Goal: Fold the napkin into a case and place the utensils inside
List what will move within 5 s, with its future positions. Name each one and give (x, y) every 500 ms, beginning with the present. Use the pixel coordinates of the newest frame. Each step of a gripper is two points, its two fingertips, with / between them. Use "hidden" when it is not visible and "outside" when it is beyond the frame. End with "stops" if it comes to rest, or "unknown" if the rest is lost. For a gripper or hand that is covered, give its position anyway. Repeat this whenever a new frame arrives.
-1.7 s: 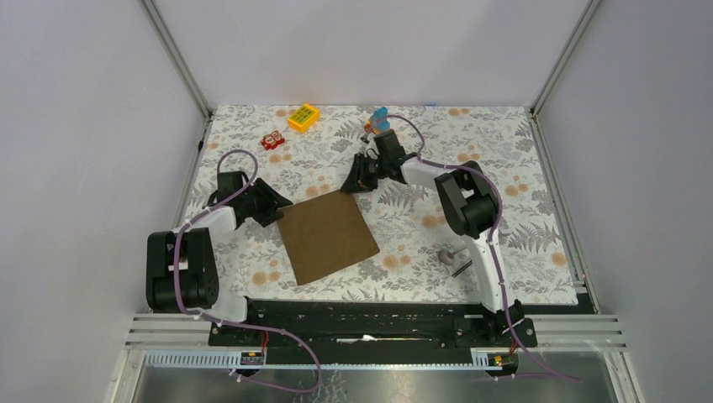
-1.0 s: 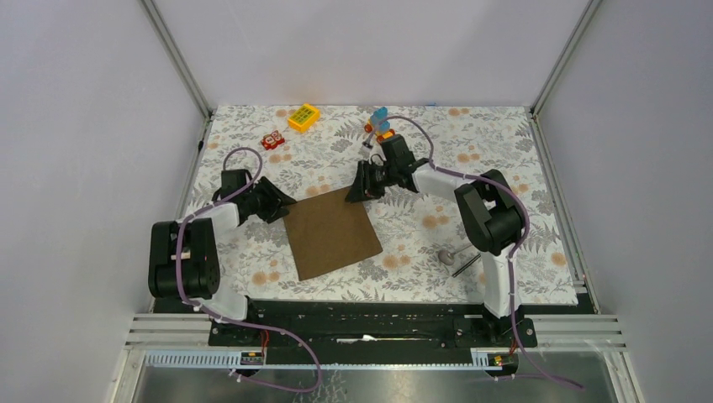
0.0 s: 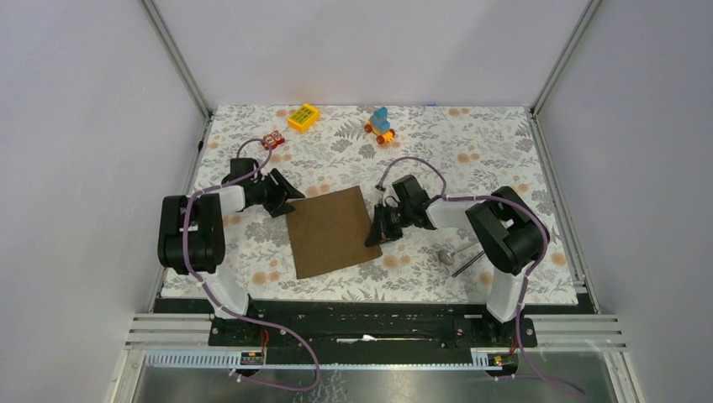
brown cloth napkin: (333, 232) (341, 221) stops
robot's left gripper: (294, 208)/(304, 196) (300, 202)/(309, 190) (303, 197)/(318, 184) (296, 196)/(315, 183) (276, 186)/(300, 175) (237, 191)/(262, 174) (231, 196)/(251, 175) (234, 195)/(253, 175) (237, 192)/(255, 173) (242, 193)/(259, 174) (253, 193)/(270, 175)
robot's right gripper: (366, 243)/(367, 244) (379, 232)/(380, 232) (374, 225)/(380, 225) (383, 236)/(390, 237) (354, 239)/(371, 233) (313, 265)/(335, 252) (320, 269)/(331, 261) (321, 268)/(332, 259) (327, 263)/(332, 259) stops

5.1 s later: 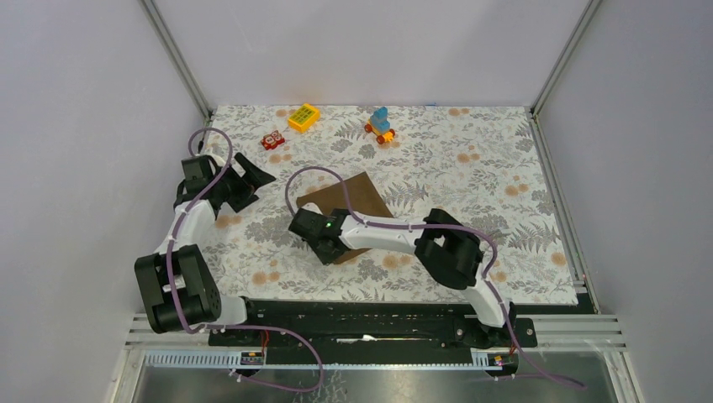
robot's left gripper: (258, 196)/(274, 178) (289, 211)/(299, 196) (301, 218)/(310, 200) (307, 215)/(312, 201) (304, 213)/(309, 203) (301, 210)/(302, 208) (289, 214)/(290, 213) (303, 204)/(304, 203) (323, 200)/(324, 199) (322, 202)/(335, 194) (317, 195)/(334, 184)
robot's right gripper: (331, 258)/(332, 257) (332, 245)/(333, 245) (337, 239)/(339, 239) (343, 236)/(344, 236) (343, 239)/(344, 239) (343, 247)/(345, 246) (327, 260)/(328, 260) (345, 258)/(346, 258) (358, 255)/(359, 255) stops

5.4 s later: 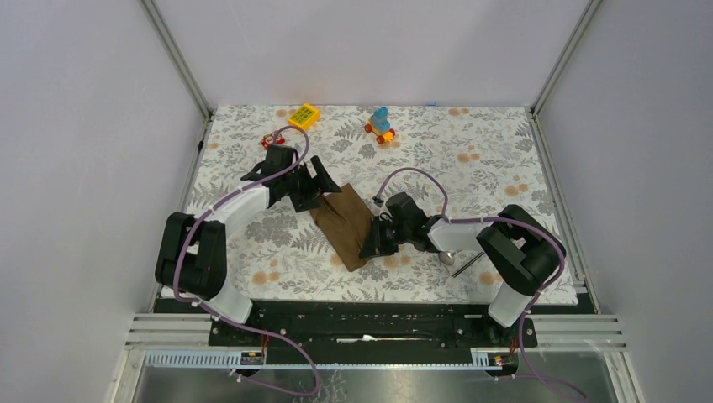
robot's left gripper: (320, 204)/(340, 190) (319, 190)/(319, 190) (325, 194)/(326, 193) (326, 198)/(329, 195) (312, 188)/(326, 177) (293, 212)/(307, 201) (293, 224)/(307, 213) (300, 230)/(311, 219) (304, 222)/(310, 215) (322, 198)/(324, 196) (328, 199)/(329, 198)
robot's right gripper: (361, 255)/(362, 255) (360, 254)/(362, 254) (361, 254)/(362, 254) (356, 244)/(367, 241) (334, 220)/(352, 213) (323, 207)/(338, 200) (327, 205)/(334, 202) (323, 206)/(323, 206) (329, 204)/(332, 204) (336, 210)/(347, 209) (336, 251)/(339, 251)

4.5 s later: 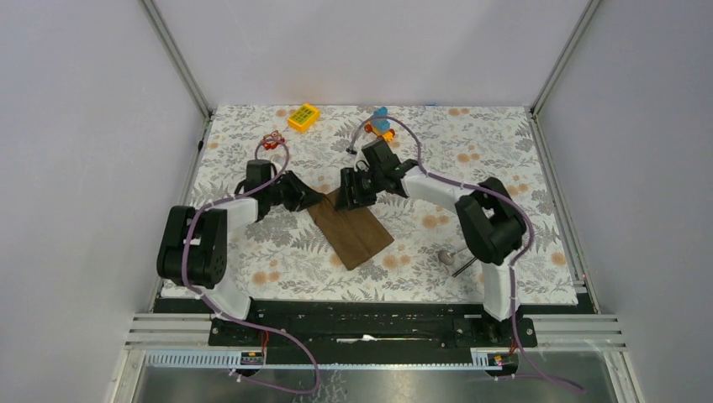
robot's left gripper: (322, 199)/(324, 196) (328, 199)/(329, 197) (325, 199)/(331, 192) (317, 184)/(319, 183) (318, 205)/(318, 205) (318, 205)/(318, 205) (309, 199)/(318, 191) (308, 224)/(313, 220) (314, 211)/(326, 205) (350, 251)/(379, 251) (363, 252)/(380, 254)
robot's right gripper: (336, 210)/(347, 209) (335, 251)/(338, 251) (311, 225)/(317, 224) (314, 225)/(319, 225) (318, 233)/(320, 233) (344, 260)/(348, 260) (369, 226)/(384, 227) (382, 218)/(391, 220) (375, 258)/(381, 260) (414, 228)/(434, 236) (415, 233)/(435, 241)

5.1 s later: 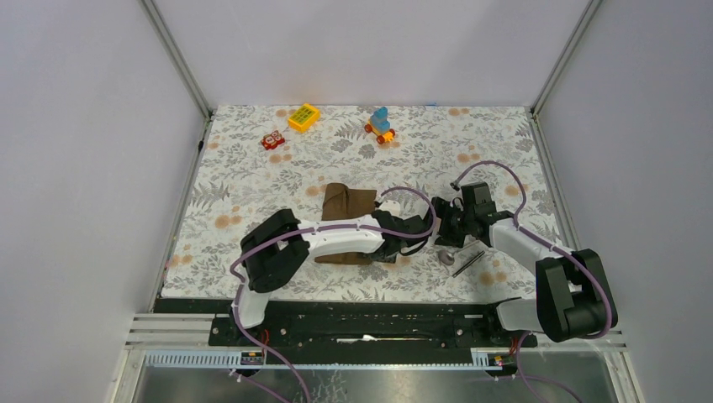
brown cloth napkin: (346, 225) (347, 225) (349, 226) (350, 227) (353, 227) (366, 230) (381, 230) (366, 231) (352, 237) stops
robot's left gripper: (363, 252)/(379, 255) (367, 254)/(372, 255) (364, 252)/(364, 252) (367, 250)/(367, 250) (368, 251)/(368, 251) (393, 252)/(393, 252) (403, 258)/(403, 258) (383, 259)/(383, 259) (372, 258)/(372, 258) (358, 261)/(368, 260) (339, 235)/(340, 234)
robot's right gripper: (415, 233)/(434, 241) (411, 235)/(429, 243) (390, 228)/(406, 237) (373, 207)/(383, 221) (374, 206)/(376, 210) (395, 207)/(395, 207) (402, 206)/(402, 206) (390, 206)/(390, 206) (362, 206)/(362, 206) stops

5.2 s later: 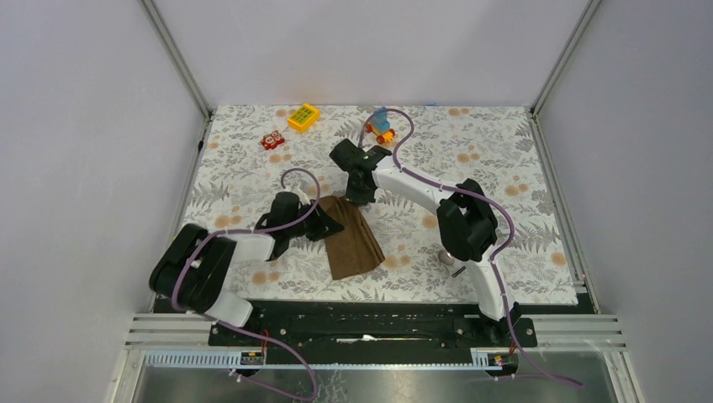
brown cloth napkin: (350, 238) (349, 238) (348, 237) (342, 235) (340, 234) (338, 232) (337, 230) (336, 227) (331, 225) (339, 228) (348, 232)
robot's left gripper: (343, 227)/(344, 227) (347, 224)/(347, 224) (340, 225)/(343, 223) (326, 235)/(327, 234) (328, 232)/(329, 232) (328, 230)/(328, 230) (319, 233)/(322, 230) (326, 229)/(326, 229) (309, 236)/(313, 233) (294, 224)/(300, 221) (289, 224)/(295, 220)
robot's right gripper: (358, 205)/(358, 205) (344, 207)/(344, 207) (339, 215)/(339, 215) (334, 213)/(334, 213) (328, 217)/(328, 217) (323, 215)/(323, 215) (324, 214)/(324, 214) (320, 212)/(320, 212) (318, 211)/(318, 211) (315, 210)/(320, 217) (321, 217)/(344, 218)

